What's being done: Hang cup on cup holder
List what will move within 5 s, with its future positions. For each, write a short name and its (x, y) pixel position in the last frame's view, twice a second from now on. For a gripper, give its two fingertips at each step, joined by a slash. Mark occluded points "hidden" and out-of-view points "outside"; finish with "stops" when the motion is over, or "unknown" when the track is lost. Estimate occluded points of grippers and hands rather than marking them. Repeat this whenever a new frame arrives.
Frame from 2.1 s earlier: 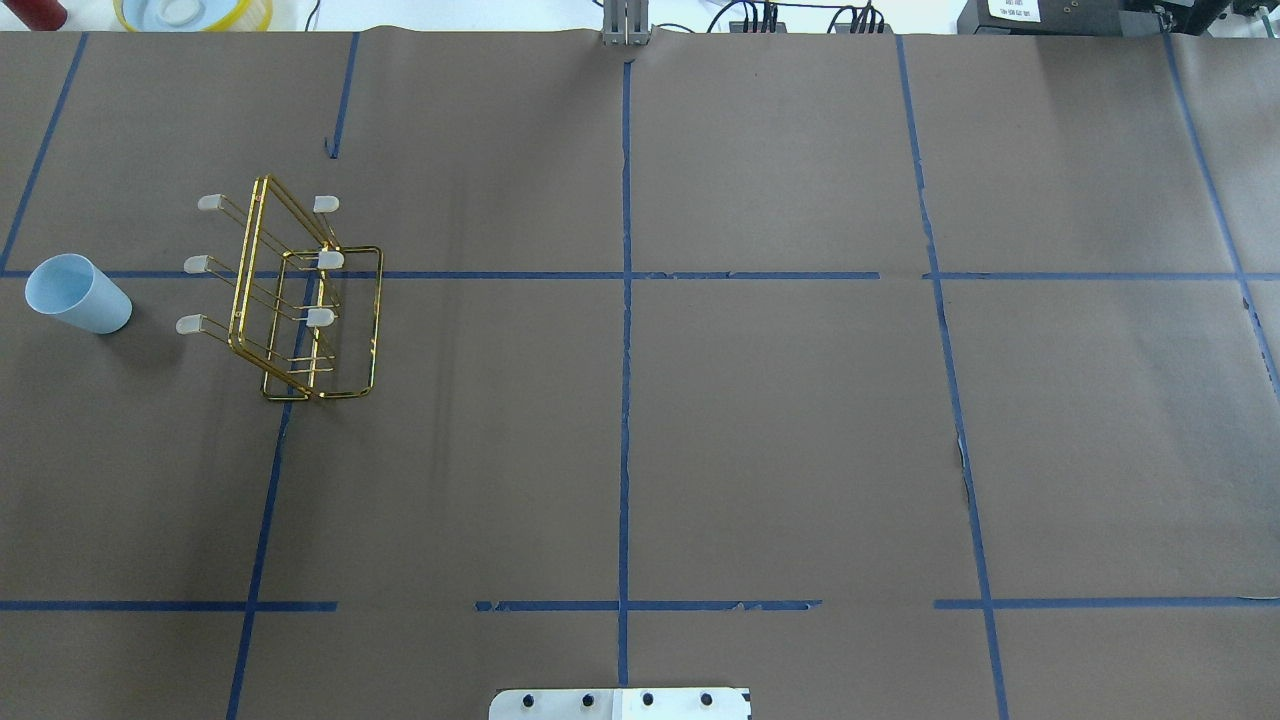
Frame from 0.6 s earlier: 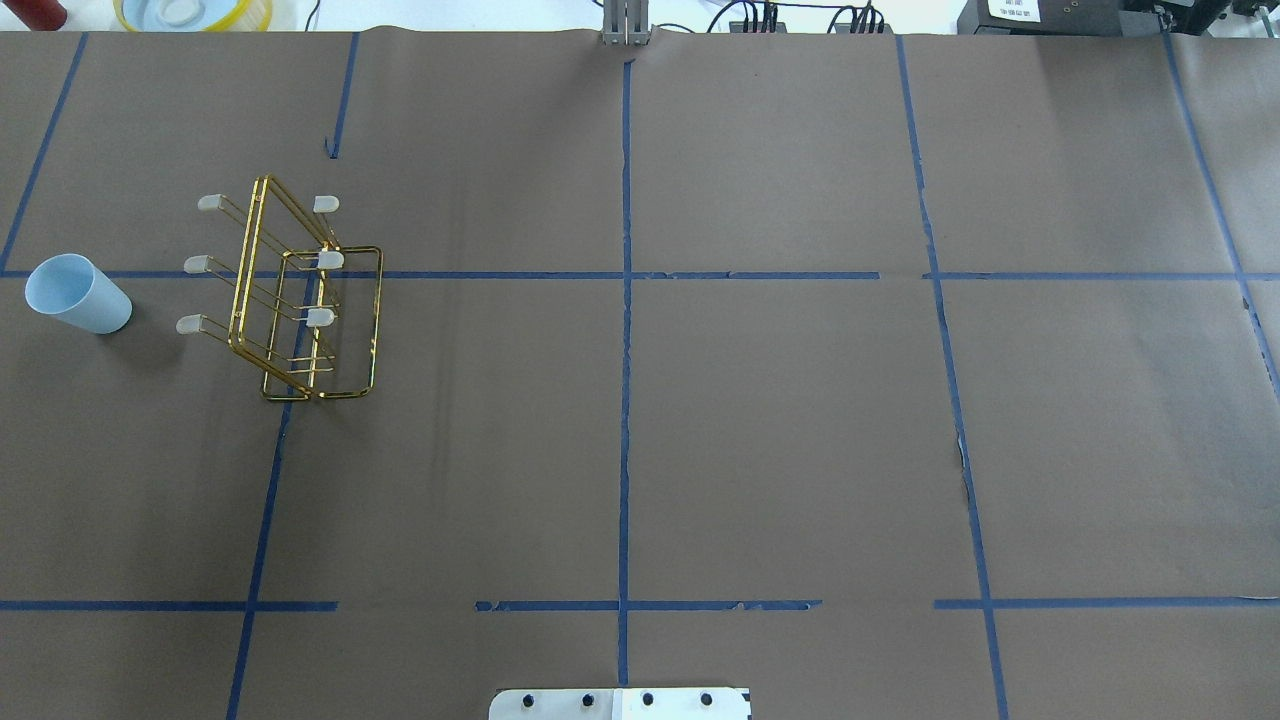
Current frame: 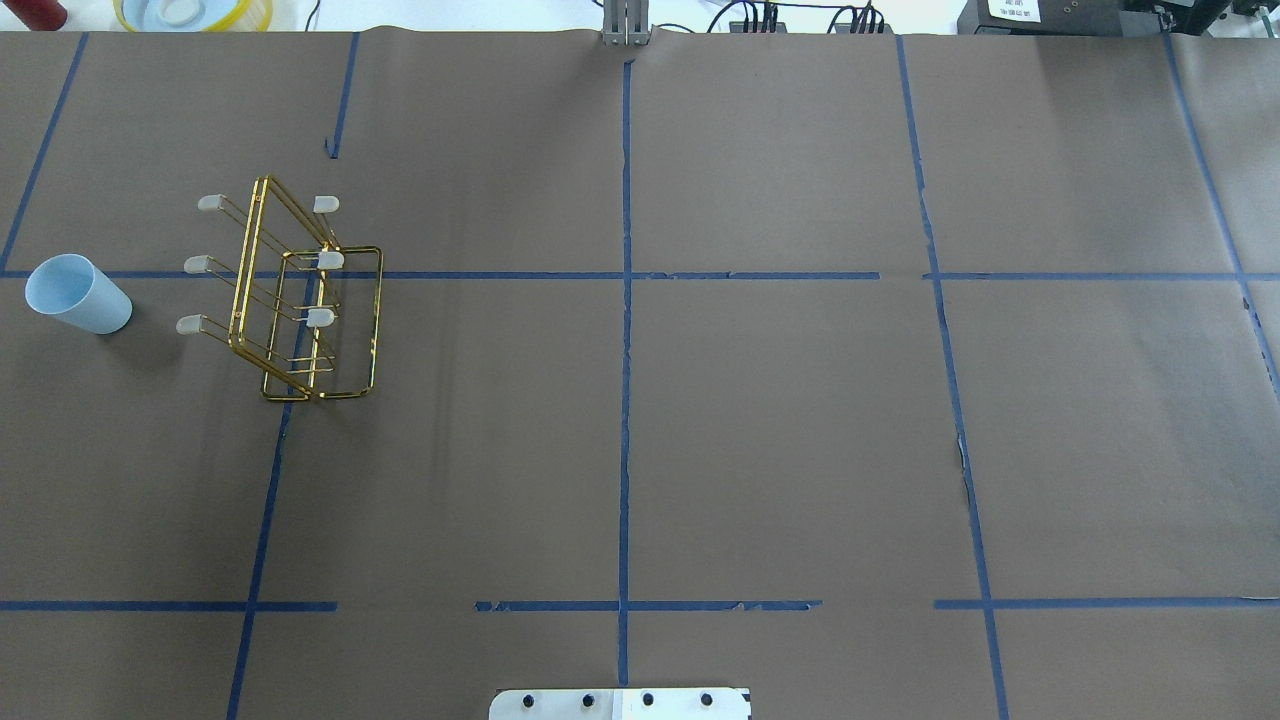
robot's left gripper: outside outside outside outside/(49, 293) outside/(75, 310) (21, 337)/(102, 316) (27, 323)/(108, 304) (48, 314)/(127, 296) (46, 316)/(125, 298) (52, 312)/(130, 295) (58, 308)/(136, 290)

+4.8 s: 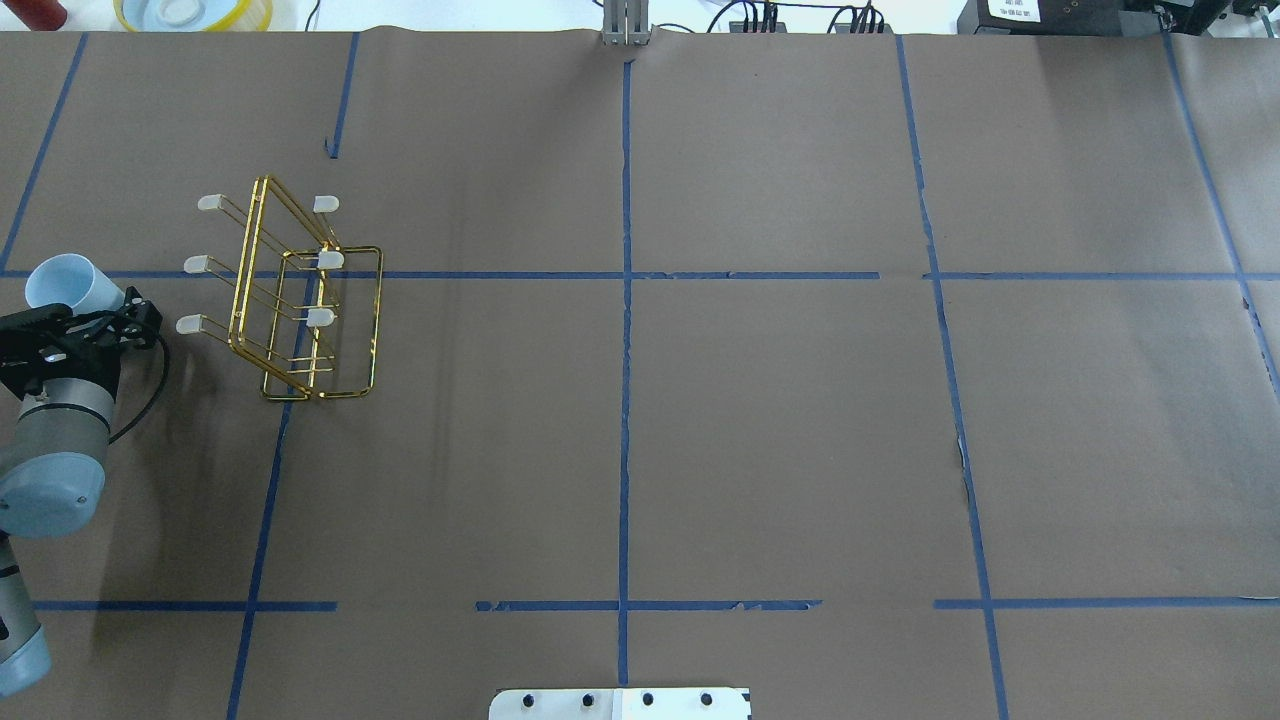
light blue cup: (78, 294) (74, 293) (72, 292) (70, 290) (54, 259) (16, 237) hidden hidden hidden hidden (6, 218)
robot's left gripper: (58, 309)/(136, 291) (52, 310)/(129, 291) (49, 311)/(126, 291) (54, 308)/(128, 288) (58, 275)/(111, 258) outside/(42, 221) outside outside (0, 224)/outside outside outside

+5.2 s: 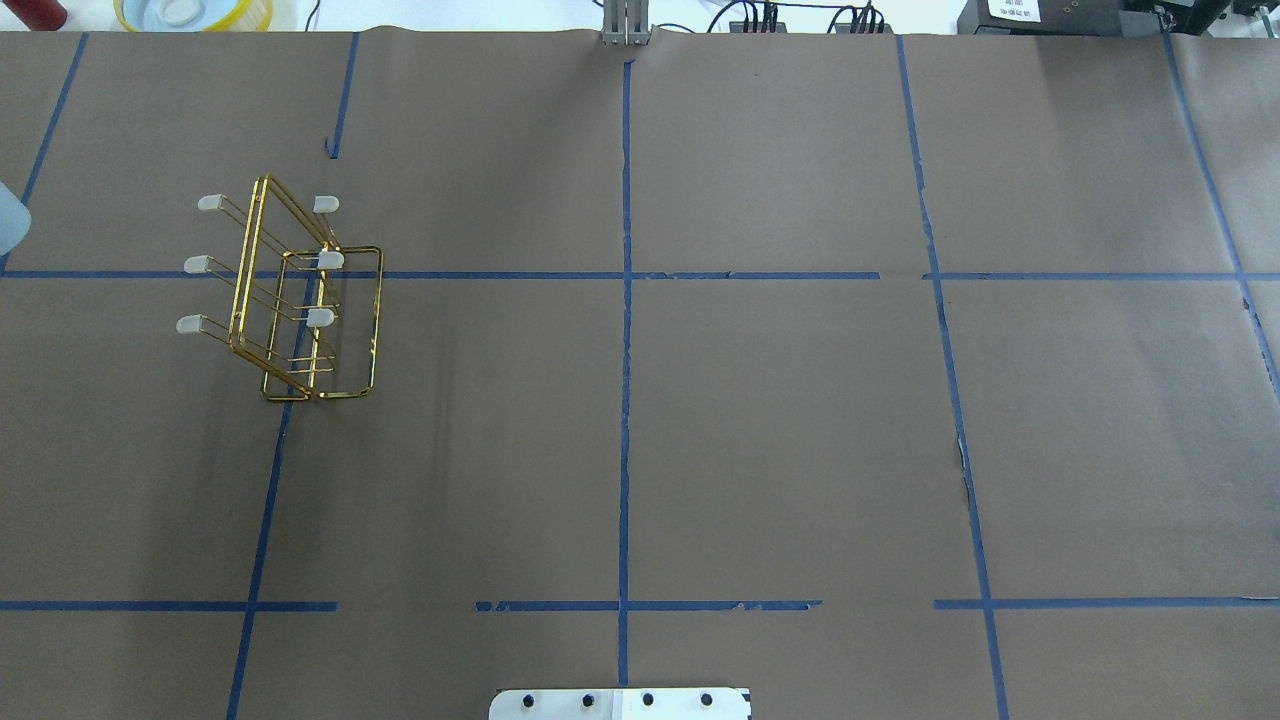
light blue cup: (6, 218) (42, 254) (98, 267) (135, 273) (154, 281) (165, 291) (188, 315) (210, 338) stops
robot's left gripper: outside (62, 234)/outside (133, 254)/(61, 243) (171, 258)/(102, 247) (195, 266)/(127, 255) (200, 273)/(134, 262) (207, 280)/(132, 267) (213, 286)/(118, 269) (197, 288)/(95, 253) (152, 278)/(44, 210) (102, 255)/(26, 169)

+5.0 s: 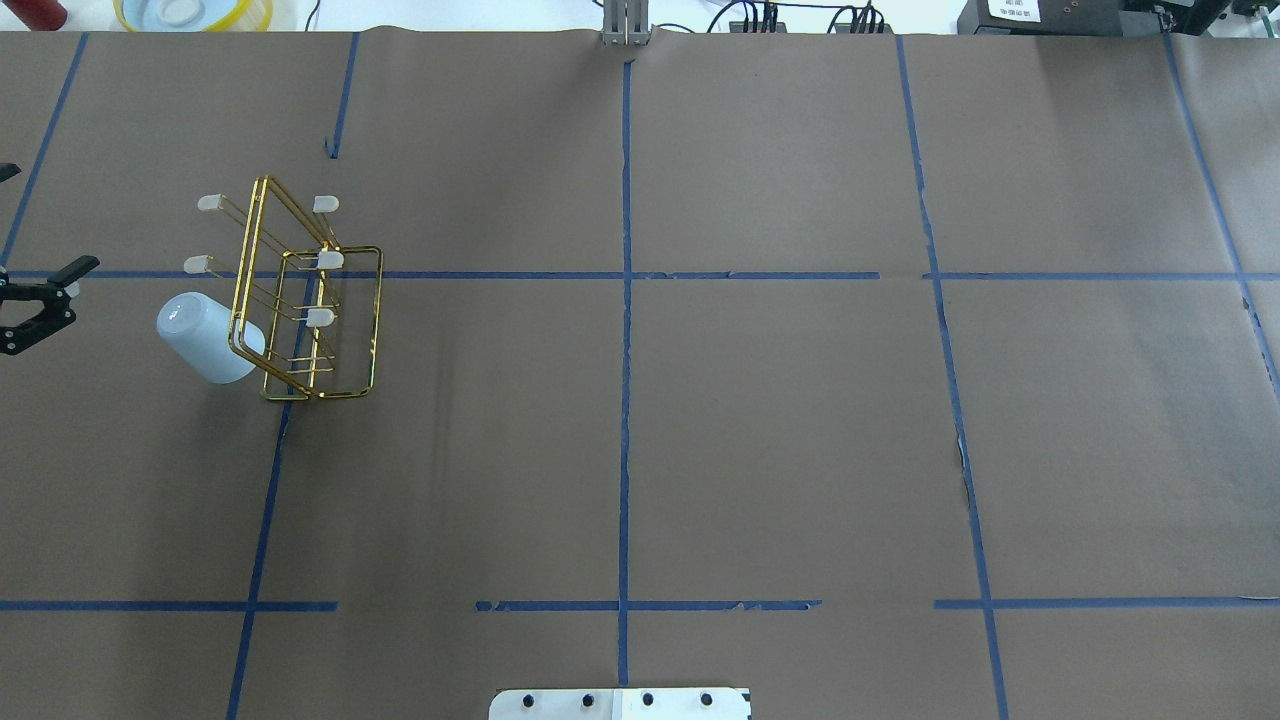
robot's left gripper: (94, 253)/(24, 166) outside outside outside outside outside outside outside outside outside outside

